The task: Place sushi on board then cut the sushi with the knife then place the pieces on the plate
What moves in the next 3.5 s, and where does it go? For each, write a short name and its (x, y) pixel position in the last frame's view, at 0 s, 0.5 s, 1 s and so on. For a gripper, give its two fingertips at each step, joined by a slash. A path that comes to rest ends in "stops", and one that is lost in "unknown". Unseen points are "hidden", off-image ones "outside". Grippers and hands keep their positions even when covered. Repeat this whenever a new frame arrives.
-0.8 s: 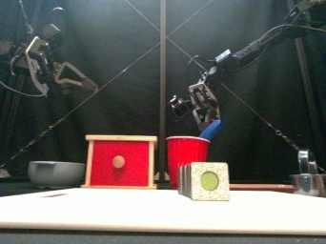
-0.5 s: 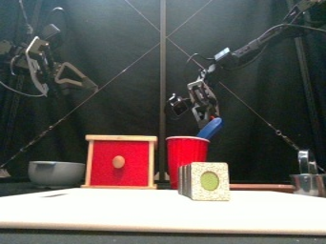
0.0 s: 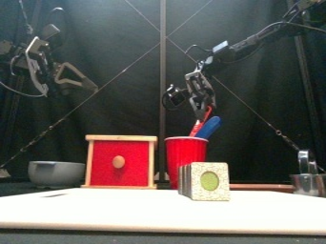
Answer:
red plastic knife: (195, 138) (195, 120) (197, 93) (199, 75) (200, 77) (197, 91) (193, 103) (191, 109)
blue plastic utensil: (194, 142) (198, 149) stops
robot's left gripper: (86, 91)/(86, 90) (86, 90)/(86, 90) (86, 90)/(86, 90) (90, 77)/(90, 77) (98, 64)/(91, 51) (108, 75)/(94, 59) (130, 94)/(121, 83) (137, 109)/(132, 100)
robot's right gripper: (197, 119)/(198, 121) (200, 100)/(201, 103) (207, 76)/(208, 79) (217, 60)/(218, 63) (230, 64)/(229, 67) (227, 82)/(225, 84) (225, 88)/(224, 90) (221, 94)/(220, 97)

